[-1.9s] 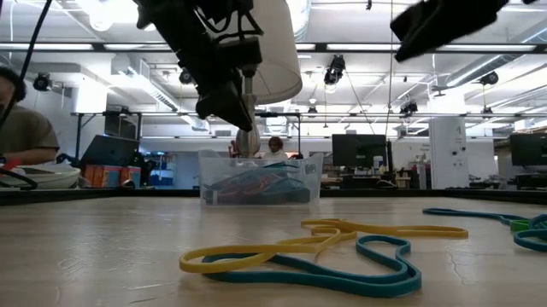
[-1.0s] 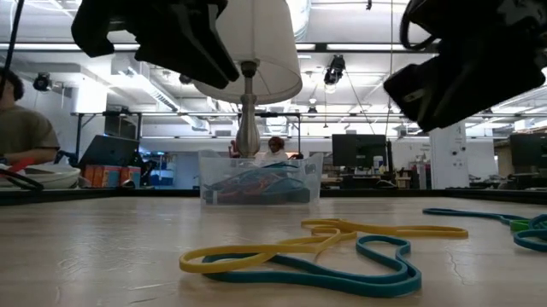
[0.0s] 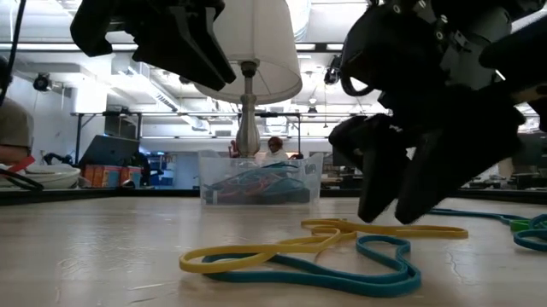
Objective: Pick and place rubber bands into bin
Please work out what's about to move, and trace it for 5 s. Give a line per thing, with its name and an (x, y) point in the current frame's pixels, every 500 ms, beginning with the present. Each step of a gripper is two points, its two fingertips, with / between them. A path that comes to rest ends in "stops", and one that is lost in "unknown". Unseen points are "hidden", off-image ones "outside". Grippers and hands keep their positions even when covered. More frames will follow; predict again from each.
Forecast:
yellow rubber band: (383, 229) (383, 229) (383, 229) (382, 219) (349, 164) (310, 125) (290, 127) (283, 147) (275, 167) (273, 174) (273, 174)
robot's left gripper: (231, 80)/(223, 86) (231, 80)/(223, 86) (231, 80)/(223, 85) (231, 80)/(223, 86) (231, 81)/(223, 86) (229, 84)/(221, 90) (227, 87)/(219, 92) (226, 88)/(217, 94) (225, 89)/(217, 95) (225, 89)/(217, 95) (242, 75)/(223, 77)
robot's right gripper: (398, 217)/(366, 218) (404, 232)/(379, 231) (400, 234)/(388, 233) (383, 216)/(383, 216) (365, 136)/(364, 136) (305, 90)/(305, 90) (295, 109)/(295, 109) (289, 131)/(289, 131) (286, 136)/(286, 136) (291, 140)/(289, 139) (353, 109)/(349, 113)

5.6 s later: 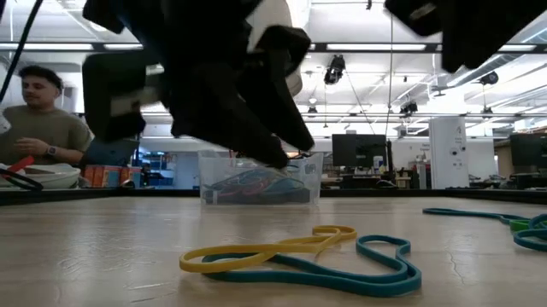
yellow rubber band: (268, 249) (268, 249) (268, 249) (272, 249) (273, 247) (286, 246) (297, 218) (302, 205) (307, 192) (308, 177) (293, 152)
robot's left gripper: (304, 148)/(285, 161) (327, 194)/(307, 210) (333, 190)/(312, 202) (348, 221)/(326, 234) (332, 228)/(316, 237) (320, 235)/(313, 238) (293, 221)/(293, 221) (285, 175)/(285, 175) (281, 149)/(281, 149) (282, 117)/(282, 117) (271, 83)/(271, 83)
robot's right gripper: (464, 69)/(450, 73) (493, 13)/(483, 14) (496, 7)/(486, 8) stops

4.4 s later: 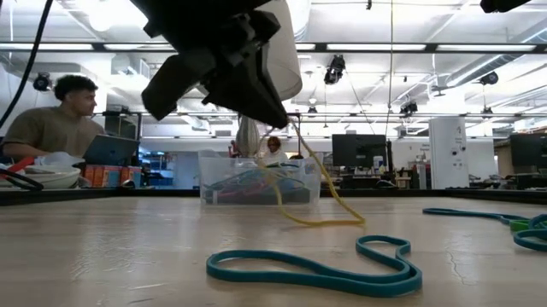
yellow rubber band: (311, 182) (296, 157) (281, 150) (268, 159) (260, 168) (254, 176) stops
robot's left gripper: (282, 124)/(282, 124) (274, 88)/(274, 88) (258, 66)/(258, 66) (252, 89)/(252, 89) (242, 121)/(242, 122) (244, 117)/(245, 128) (248, 99)/(249, 108) (212, 24)/(206, 32) (195, 23)/(187, 32) stops
robot's right gripper: (496, 9)/(487, 10) (496, 9)/(487, 10) (496, 9)/(486, 10) (496, 9)/(486, 10) (492, 8)/(483, 10) (489, 8)/(480, 9) (488, 23)/(479, 24) (510, 156)/(501, 154) outside outside outside

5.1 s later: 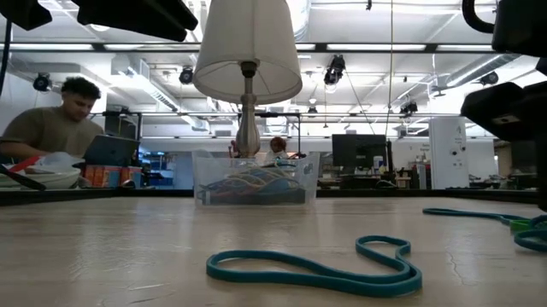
teal rubber band: (535, 234) (538, 225) (541, 217) (538, 195) (490, 180) (425, 203) (411, 216) (394, 217) (393, 217) (389, 217) (382, 199)
green rubber band: (532, 226) (530, 226) (529, 227) (520, 213) (468, 190) (403, 200) (394, 219) (394, 219) (394, 219) (394, 219) (394, 205)
robot's right gripper: outside outside/(536, 213) outside/(542, 233) (531, 220)/(531, 220) (500, 150)/(500, 150) (397, 193)/(397, 193) (402, 202)/(390, 196) (397, 210)/(386, 202) (391, 210)/(381, 204) (391, 212)/(385, 209) (394, 210)/(394, 210)

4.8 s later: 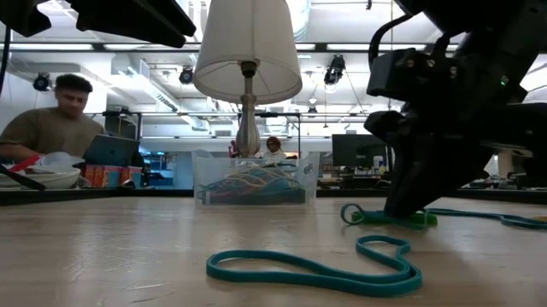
teal rubber band: (385, 217) (378, 172) (377, 179) (395, 215) stops
green rubber band: (395, 219) (391, 183) (384, 193) (384, 216) stops
robot's right gripper: (391, 221)/(391, 220) (386, 163)/(386, 163) (371, 168)/(371, 168) (385, 186)/(375, 176) (375, 191)/(367, 180) (369, 199)/(362, 189) (368, 218)/(362, 207) (368, 216)/(368, 215) (358, 183)/(358, 183) (383, 199)/(381, 198) (376, 202)/(368, 197)

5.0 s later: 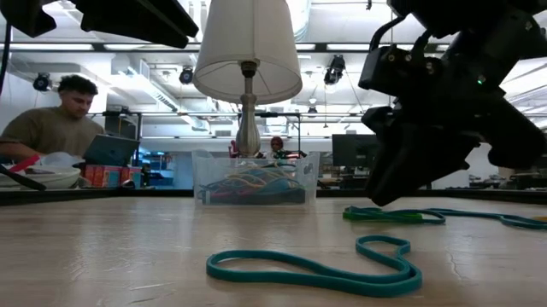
teal rubber band: (396, 215) (396, 215) (394, 211) (361, 177) (288, 93) (253, 92) (251, 146) (251, 168) (255, 175) stops
green rubber band: (382, 217) (382, 217) (382, 217) (369, 216) (361, 217) stops
robot's left gripper: (195, 33)/(187, 41) (195, 33)/(187, 41) (195, 33)/(187, 41) (195, 33)/(187, 42) (195, 34)/(188, 42) (195, 33)/(188, 42) (196, 34)/(188, 42) (196, 34)/(188, 42) (190, 40)/(178, 47) (202, 46)/(179, 46) (271, 108)/(252, 114)
robot's right gripper: (377, 202)/(368, 197) (372, 213)/(367, 209) (363, 203)/(363, 203) (335, 139)/(335, 139) (294, 51)/(294, 51) (267, 52)/(267, 52) (260, 125)/(260, 125) (256, 135)/(257, 133) (297, 142)/(292, 142) (426, 167)/(407, 171) (490, 182)/(473, 181)

